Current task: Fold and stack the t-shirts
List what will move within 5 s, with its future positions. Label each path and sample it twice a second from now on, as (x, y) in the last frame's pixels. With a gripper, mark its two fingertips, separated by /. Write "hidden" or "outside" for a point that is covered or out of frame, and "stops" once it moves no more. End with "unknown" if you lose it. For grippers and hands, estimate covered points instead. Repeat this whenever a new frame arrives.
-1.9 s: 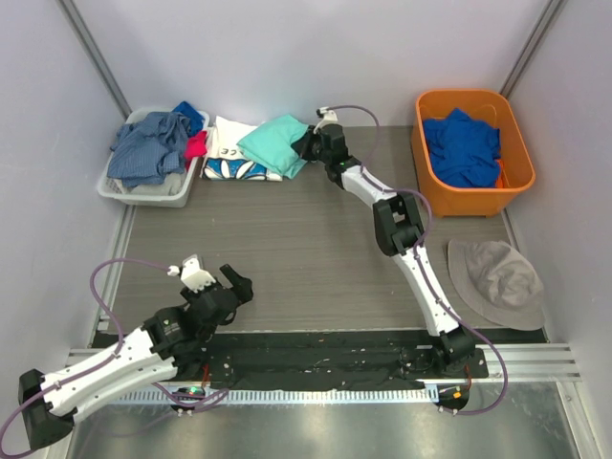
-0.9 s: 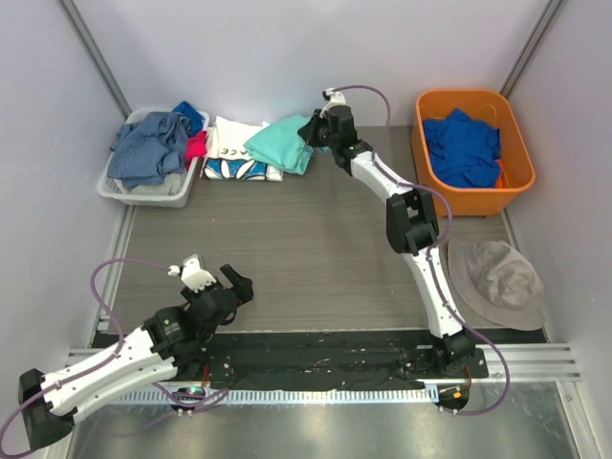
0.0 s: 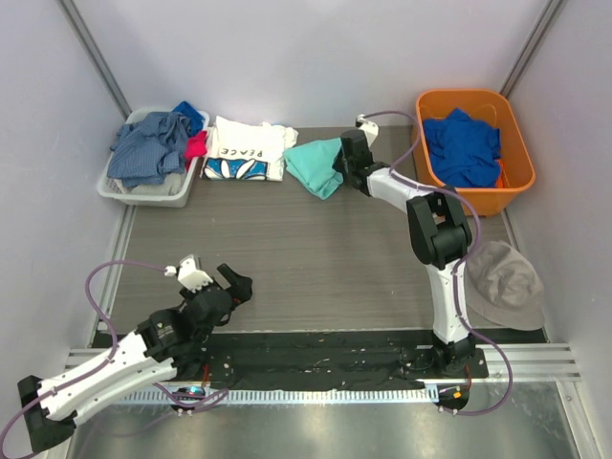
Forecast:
teal t-shirt: (317, 166) (321, 169) (324, 170) (325, 172) (342, 183) (351, 200) (349, 207) stops
robot's left gripper: (224, 293)/(249, 279) (224, 292)/(250, 278) (228, 293)/(255, 281) (228, 293)/(254, 279) (233, 292)/(259, 279) (236, 290)/(263, 279) (244, 286)/(270, 274) (250, 279)/(274, 267) (244, 281)/(268, 269) (243, 285)/(267, 272) (241, 287)/(264, 274)
robot's right gripper: (337, 160)/(338, 160) (348, 168)/(367, 173) (343, 151)/(357, 152) (338, 166)/(351, 167) (361, 181)/(375, 182) (363, 206)/(384, 208) (362, 191)/(385, 194) (326, 227)/(349, 218) (322, 229)/(345, 216) (308, 222)/(331, 207) (306, 228)/(325, 214)

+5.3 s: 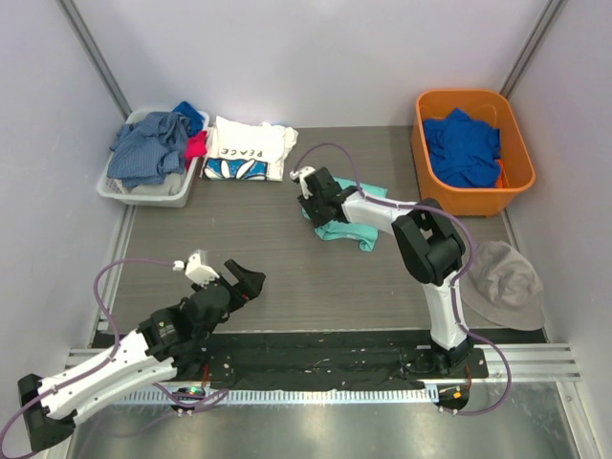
teal t-shirt: (345, 211) (337, 220) (329, 223) (323, 221) (320, 220) stops
robot's left gripper: (239, 287)/(263, 274) (240, 288)/(266, 275) (258, 279)/(288, 271) (286, 267)/(316, 262) (296, 258)/(325, 251) (299, 256)/(323, 245) (298, 252)/(322, 239) (303, 250)/(325, 238) (306, 246)/(327, 232) (314, 239)/(335, 226) (320, 235)/(321, 234)
robot's right gripper: (313, 222)/(319, 218) (310, 221)/(311, 220) (299, 219)/(300, 219) (291, 210)/(292, 210) (287, 211)/(288, 211) stops

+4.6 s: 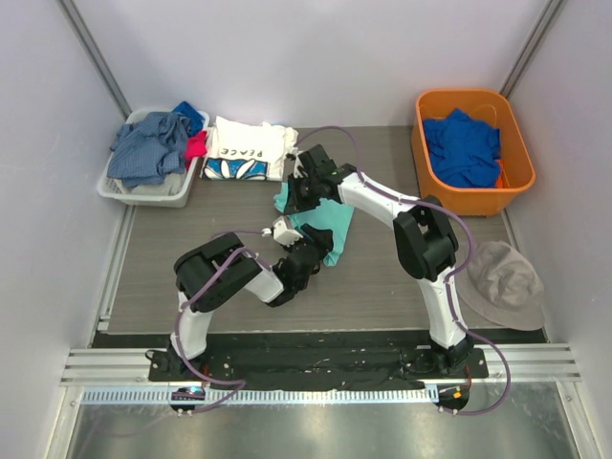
teal t-shirt: (318, 220) (318, 220) (309, 225) (304, 220) (286, 201) (278, 156) (265, 146) (252, 134) (256, 135) (252, 145) (251, 142)
robot's left gripper: (317, 237)/(329, 229) (320, 235)/(321, 235) (317, 240)/(318, 239) (318, 215)/(319, 215) (296, 188)/(297, 188) (281, 142)/(282, 141) (268, 131)/(269, 131) (250, 124)/(251, 124) (257, 127)/(258, 127) (243, 149)/(270, 147) (232, 127)/(260, 119)
robot's right gripper: (287, 213)/(288, 213) (286, 214)/(288, 213) (281, 176)/(303, 174) (325, 173)/(351, 172) (335, 200)/(361, 199) (336, 209)/(362, 209) (334, 215)/(359, 215) (332, 218)/(357, 218) (332, 224)/(356, 224) (332, 224)/(355, 223) (331, 219)/(355, 219)

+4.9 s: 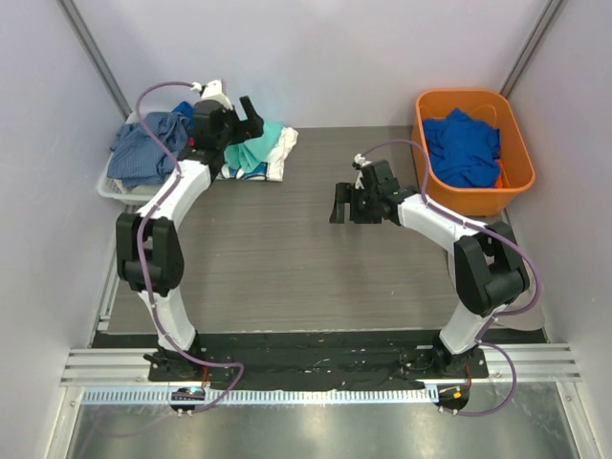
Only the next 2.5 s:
robot's left gripper: (234, 127)/(262, 120) (208, 176)/(234, 159) (196, 231)/(222, 212) (193, 240)/(219, 222) (194, 245)/(221, 228) (195, 246)/(223, 230)
robot's right gripper: (331, 220)/(355, 220) (313, 188)/(335, 192) (307, 191)/(327, 197) (278, 153)/(288, 163) (272, 141)/(283, 150) (300, 172)/(321, 179)

